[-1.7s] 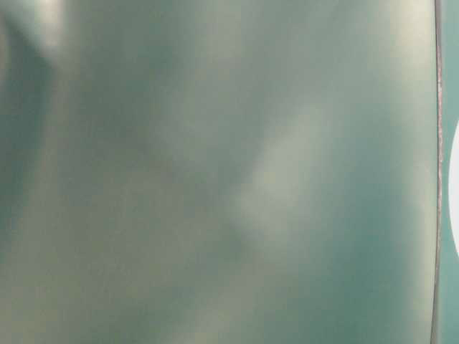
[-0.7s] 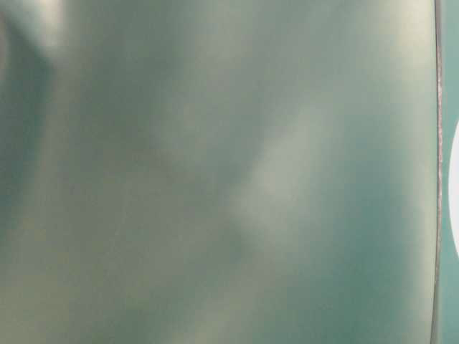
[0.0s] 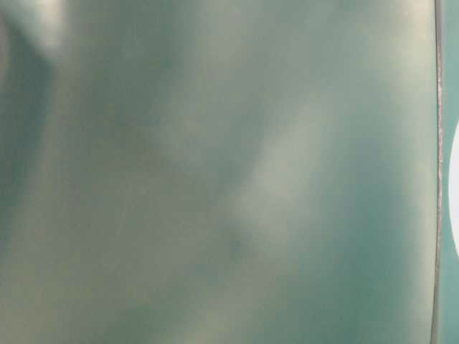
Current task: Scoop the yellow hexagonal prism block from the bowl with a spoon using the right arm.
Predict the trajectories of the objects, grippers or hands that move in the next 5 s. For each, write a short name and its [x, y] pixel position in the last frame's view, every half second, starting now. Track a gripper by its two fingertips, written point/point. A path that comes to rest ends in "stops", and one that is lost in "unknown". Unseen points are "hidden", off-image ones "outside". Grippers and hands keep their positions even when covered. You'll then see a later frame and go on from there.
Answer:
black robot gripper: outside outside outside outside outside outside outside outside outside [389, 13]/[398, 3] [389, 35]/[396, 24]

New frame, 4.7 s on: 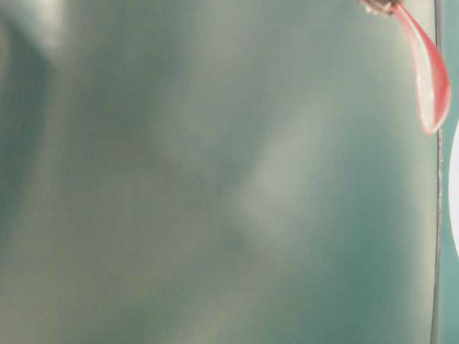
red plastic spoon: [426, 63] [428, 74] [427, 99] [427, 102] [421, 88] hidden hidden [455, 75] [457, 79] [457, 85] [457, 90]
black robot gripper: [389, 13]/[398, 3] [389, 49]/[395, 37] [407, 95]/[413, 85] [420, 105]/[424, 95] [452, 105]/[453, 96] [458, 122]/[458, 114] [458, 136]/[458, 127] [458, 147]/[458, 138] [458, 158]/[458, 149] [458, 166]/[458, 157] [458, 172]/[458, 164]

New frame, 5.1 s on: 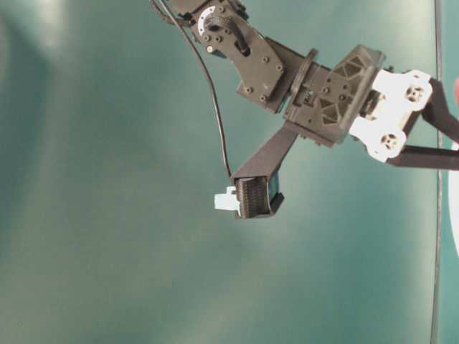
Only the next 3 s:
red plastic spoon: [457, 91] [456, 97] [450, 97] [425, 131] [376, 166] [330, 152] [320, 148]
yellow hexagonal prism block: hidden hidden hidden hidden [384, 218] [334, 204] [323, 199]
black robot gripper: [458, 173]/[458, 165] [458, 179]/[458, 170] [458, 165]/[458, 156] [432, 148]/[435, 138] [359, 140]/[366, 130] [312, 127]/[319, 117] [302, 123]/[310, 113]

